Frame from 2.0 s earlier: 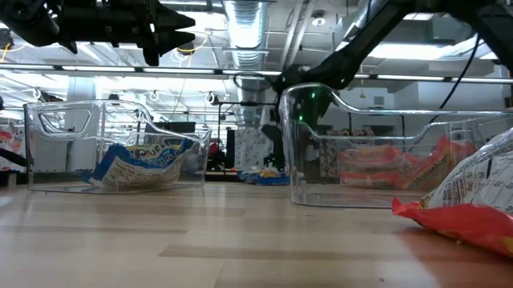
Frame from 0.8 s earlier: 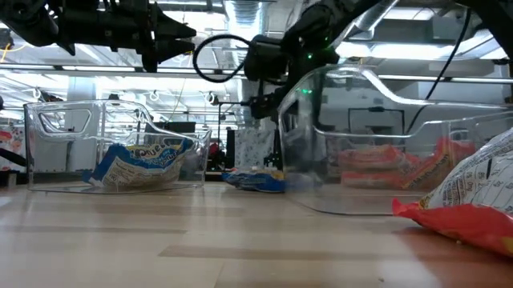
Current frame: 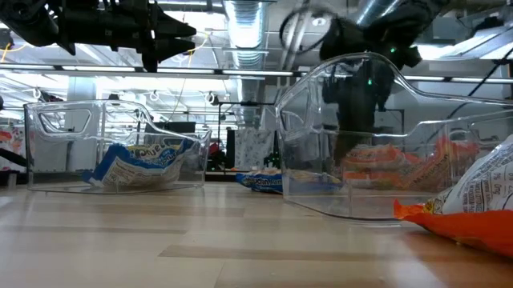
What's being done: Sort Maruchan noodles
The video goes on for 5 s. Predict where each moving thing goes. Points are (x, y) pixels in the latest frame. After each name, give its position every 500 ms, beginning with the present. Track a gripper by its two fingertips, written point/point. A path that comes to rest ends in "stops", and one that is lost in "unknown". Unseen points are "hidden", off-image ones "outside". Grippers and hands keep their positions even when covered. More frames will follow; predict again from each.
blue ramen packet: (289, 182) (282, 181) (286, 181) (283, 181) (280, 180) (287, 175) (292, 176) (291, 179) (291, 179) (290, 179) (261, 148)
robot's right gripper: (329, 157)/(330, 158) (296, 155)/(300, 164) (288, 165)/(295, 172) (291, 168)/(300, 170) (291, 188)/(298, 186) (301, 172)/(301, 172) (289, 115)/(289, 115) (284, 151)/(288, 154) (287, 174)/(288, 162) (296, 197)/(296, 183) (299, 180)/(299, 179)

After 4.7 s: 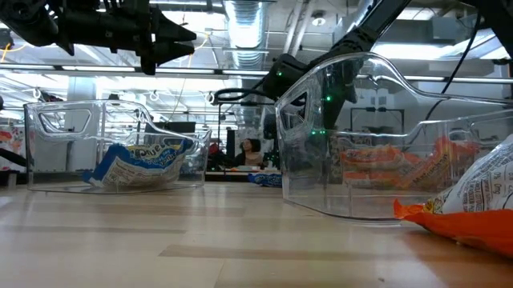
blue ramen packet: (289, 178) (243, 127) (197, 76) (154, 90) (101, 143) (90, 155) stops
robot's left gripper: (195, 49)/(197, 37) (195, 35)/(196, 22) (193, 17)/(192, 3) (190, 12)/outside (191, 18)/(191, 4) (194, 35)/(194, 22) (195, 37)/(194, 24) (135, 13)/outside outside outside outside
robot's right gripper: (298, 196)/(298, 186) (285, 148)/(285, 148) (216, 73)/(217, 74) (163, 82)/(165, 83) (172, 88)/(181, 90) (278, 89)/(280, 95) (299, 38)/(299, 53) (294, 61)/(294, 72) (293, 67)/(294, 78) (293, 68)/(295, 79) (285, 90)/(288, 98)

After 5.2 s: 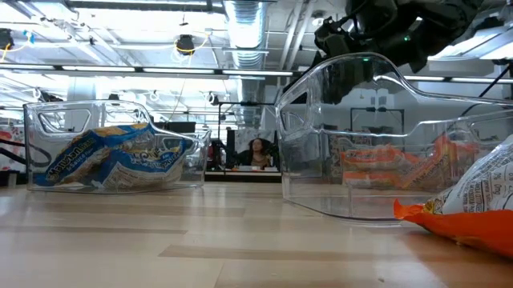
blue ramen packet: (90, 155) (90, 155) (148, 157) (171, 162) stops
clear plastic bin: (115, 148) (115, 148) (154, 150) (183, 152) stops
blue ramen packet: (143, 167) (143, 167) (175, 167) (200, 168) stops
blue ramen packet: hidden hidden (68, 193) (120, 186) (120, 186) (120, 186) (114, 159) (108, 132) (136, 115) (164, 97) (192, 80)
orange ramen packet: hidden hidden (52, 138) (68, 116) stops
orange ramen packet: hidden hidden (4, 208) (36, 222) stops
robot's left gripper: outside outside (55, 189)/(55, 189) (109, 144)/(109, 144) (71, 120)/(65, 120) (71, 126)/(48, 121) (56, 157)/(32, 147) (47, 206)/(14, 215) (44, 199)/(43, 199) (99, 52)/(99, 52) (173, 92)/(173, 92)

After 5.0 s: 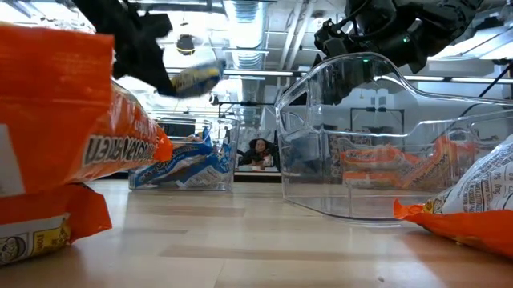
blue ramen packet: (192, 80) (190, 121) (188, 154) stops
orange ramen packet: (479, 200) (479, 200) (479, 200) (479, 200) (479, 200) (479, 200) (479, 200) (479, 200) (479, 202) (480, 189) (481, 152)
robot's left gripper: (173, 92)/(173, 92) (175, 112)/(181, 111) (206, 52)/(206, 40) (196, 40)/(190, 23) (194, 28)/(189, 8) outside outside stops
robot's right gripper: (285, 94)/(288, 101) (285, 94)/(288, 101) (293, 49)/(293, 64) outside/(342, 33) outside outside outside outside outside outside outside

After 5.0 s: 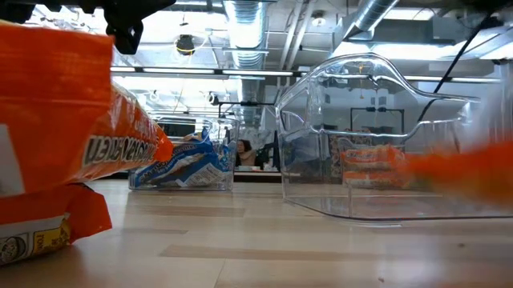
orange ramen packet: (481, 152) hidden (461, 23) (462, 60) (457, 82) (460, 115) (463, 148) (465, 174) stops
orange ramen packet: (68, 114) (68, 114) (68, 114) (68, 114) (68, 114) (68, 114) (68, 114) (68, 116) (66, 125) (65, 134) (89, 104)
robot's left gripper: outside outside outside outside outside outside outside outside outside (86, 94)/outside (64, 158)/outside
robot's right gripper: outside outside (481, 10)/(480, 10) (461, 44)/(461, 44) (460, 66)/(455, 67) (446, 75)/(440, 77) (392, 26)/(385, 42) (399, 19)/(388, 40) stops

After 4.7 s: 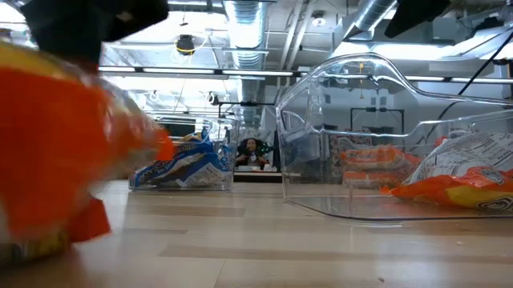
orange ramen packet: (64, 138) (106, 81) (148, 24) (199, 14) (268, 44) (342, 42) (375, 29) (390, 178) (385, 184) stops
orange ramen packet: (36, 226) (48, 210) (59, 195) (64, 189) stops
robot's left gripper: (70, 124)/outside (60, 159)/(38, 162) (150, 50)/(150, 50) outside (238, 15)/(238, 15) (341, 9)/(341, 9) (354, 15)/(354, 15) (342, 21)/(350, 18) outside (104, 101)/(91, 86) (94, 133)/(73, 124)
robot's right gripper: (399, 19)/(388, 41) (398, 21)/(387, 41) (398, 21)/(387, 41) (388, 20)/(380, 39) (382, 22)/(376, 38) (391, 18)/(381, 35) (400, 10)/(388, 26) (401, 16)/(389, 30) (400, 18)/(390, 33) (380, 3)/(375, 22) (389, 14)/(382, 30)

